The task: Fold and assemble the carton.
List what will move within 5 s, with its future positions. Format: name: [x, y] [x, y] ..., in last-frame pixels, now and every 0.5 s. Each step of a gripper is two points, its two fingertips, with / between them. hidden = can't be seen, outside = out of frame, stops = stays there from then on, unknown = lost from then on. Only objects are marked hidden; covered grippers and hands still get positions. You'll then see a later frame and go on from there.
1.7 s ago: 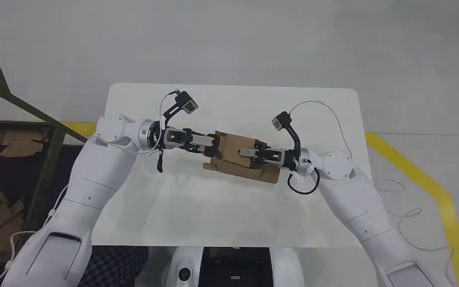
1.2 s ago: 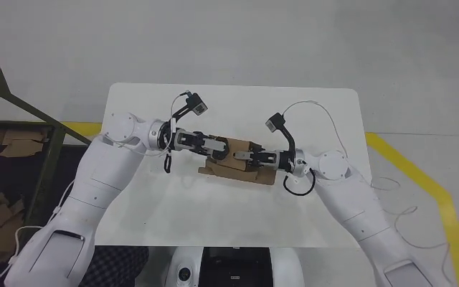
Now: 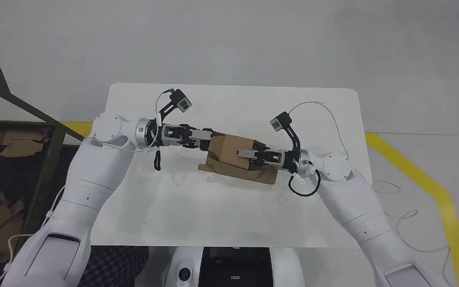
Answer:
brown cardboard carton: [237, 157] [232, 166] [231, 166] [237, 157] [240, 154] [241, 152] [242, 150] [240, 148] [240, 147] [238, 147] [237, 144]
robot's left gripper: [216, 141]/[212, 135] [215, 139]/[213, 135] [219, 140]/[217, 135] [217, 141]/[214, 136] [218, 139]/[216, 135] [219, 143]/[219, 140] [223, 140]/[223, 137] [220, 134]/[219, 130] [219, 141]/[214, 129] [221, 140]/[212, 124] [224, 141]/[216, 124]
robot's right gripper: [237, 152]/[237, 152] [232, 162]/[232, 162] [227, 166]/[227, 166] [239, 151]/[239, 151] [243, 145]/[243, 145] [245, 139]/[245, 139] [241, 141]/[241, 141] [243, 138]/[243, 139] [243, 138]/[243, 138] [240, 139]/[240, 139] [239, 140]/[239, 140]

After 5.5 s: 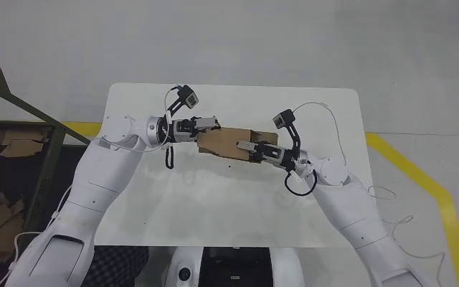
robot's left gripper: [223, 137]/[216, 121] [223, 141]/[217, 123] [221, 139]/[211, 120] [222, 149]/[211, 130] [223, 147]/[212, 128] [207, 135]/[191, 113] [217, 144]/[206, 122] [221, 142]/[210, 119] [224, 142]/[212, 119] [223, 141]/[212, 119] [225, 142]/[215, 121]
robot's right gripper: [236, 144]/[236, 144] [236, 149]/[235, 149] [239, 145]/[239, 145] [244, 139]/[243, 139] [244, 137]/[244, 137] [251, 138]/[251, 138] [250, 139]/[250, 139] [246, 142]/[246, 142] [244, 145]/[244, 145] [246, 144]/[246, 144] [242, 146]/[242, 146]

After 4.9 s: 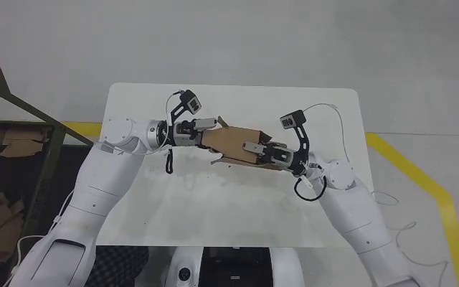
brown cardboard carton: [239, 146] [241, 143] [248, 134] [250, 131] [242, 136] [238, 139] [237, 146] [233, 153] [234, 150] [234, 147] [235, 146]
robot's left gripper: [226, 143]/[215, 121] [224, 140]/[213, 118] [222, 143]/[210, 121] [223, 138]/[209, 116] [224, 136]/[210, 115] [223, 136]/[210, 115] [211, 122]/[192, 99] [210, 117]/[191, 93] [213, 124]/[194, 101] [218, 132]/[201, 109] [220, 134]/[205, 112]
robot's right gripper: [243, 145]/[243, 145] [242, 146]/[242, 146] [256, 129]/[256, 129] [251, 130]/[251, 130] [240, 138]/[240, 138] [238, 139]/[238, 139] [239, 144]/[239, 144] [231, 156]/[231, 156] [236, 145]/[236, 145] stops

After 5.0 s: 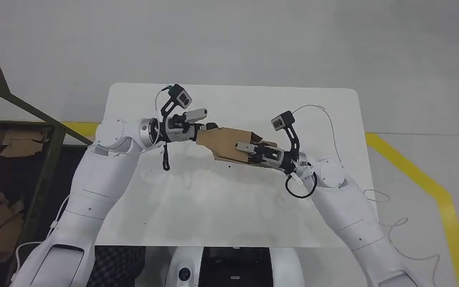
brown cardboard carton: [235, 146] [237, 143] [241, 142] [243, 143] [245, 143] [247, 144] [246, 146] [247, 145] stops
robot's left gripper: [220, 134]/[205, 112] [217, 129]/[204, 110] [209, 129]/[208, 119] [209, 131]/[216, 126] [211, 135]/[220, 131] [216, 140]/[226, 139] [219, 142]/[230, 143] [212, 134]/[222, 133] [205, 107]/[209, 120] [209, 108]/[215, 145] [215, 113]/[225, 158]
robot's right gripper: [236, 145]/[235, 145] [239, 143]/[239, 143] [243, 141]/[243, 141] [243, 141]/[243, 141] [245, 142]/[245, 142] [247, 143]/[247, 143] [244, 145]/[244, 146] [247, 143]/[247, 143] [250, 136]/[250, 136] [249, 134]/[249, 135] [245, 137]/[245, 137]

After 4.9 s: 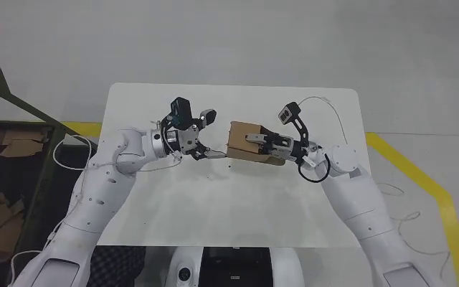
brown cardboard carton: [250, 143] [247, 144] [244, 146] [240, 149] [237, 152] [236, 153] [237, 155] [236, 154] [236, 154] [232, 148] [229, 144]
robot's left gripper: [216, 113]/[226, 158] [220, 118]/[228, 164] [220, 118]/[229, 164] [223, 125]/[230, 170] [225, 128]/[230, 173] [226, 131]/[231, 176] [230, 136]/[233, 172] [230, 136]/[233, 170] [229, 136]/[232, 168] [224, 134]/[228, 165] [215, 126]/[223, 158]
robot's right gripper: [245, 137]/[245, 137] [241, 138]/[241, 138] [240, 138]/[240, 138] [234, 146]/[234, 146] [232, 150]/[232, 150] [230, 150]/[230, 151] [230, 150]/[230, 151] [231, 150]/[231, 150] [234, 146]/[233, 150] [248, 139]/[247, 142] [254, 153]/[253, 155]

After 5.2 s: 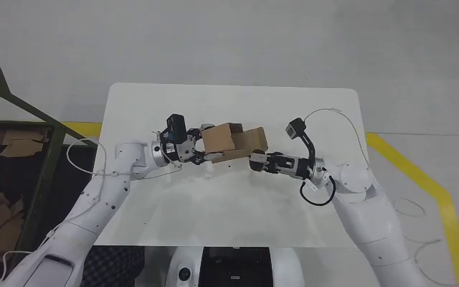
brown cardboard carton: [228, 142] [230, 145] [232, 148] [234, 151] [236, 153] [235, 153] [233, 148] [229, 140] stops
robot's left gripper: [216, 126]/[223, 157] [220, 130]/[226, 164] [220, 130]/[226, 164] [220, 132]/[226, 167] [222, 133]/[227, 167] [222, 134]/[227, 163] [217, 129]/[223, 156] [212, 122]/[220, 150] [213, 123]/[221, 151] [209, 119]/[217, 146] [210, 118]/[219, 145]
robot's right gripper: [249, 156]/[249, 158] [237, 150]/[238, 153] [244, 144]/[244, 146] [261, 129]/[260, 132] [241, 144]/[242, 146] [243, 139]/[244, 142] [266, 134]/[266, 136] [271, 144]/[270, 147] [255, 149]/[254, 152] [262, 152]/[262, 154] [250, 159]/[250, 160]

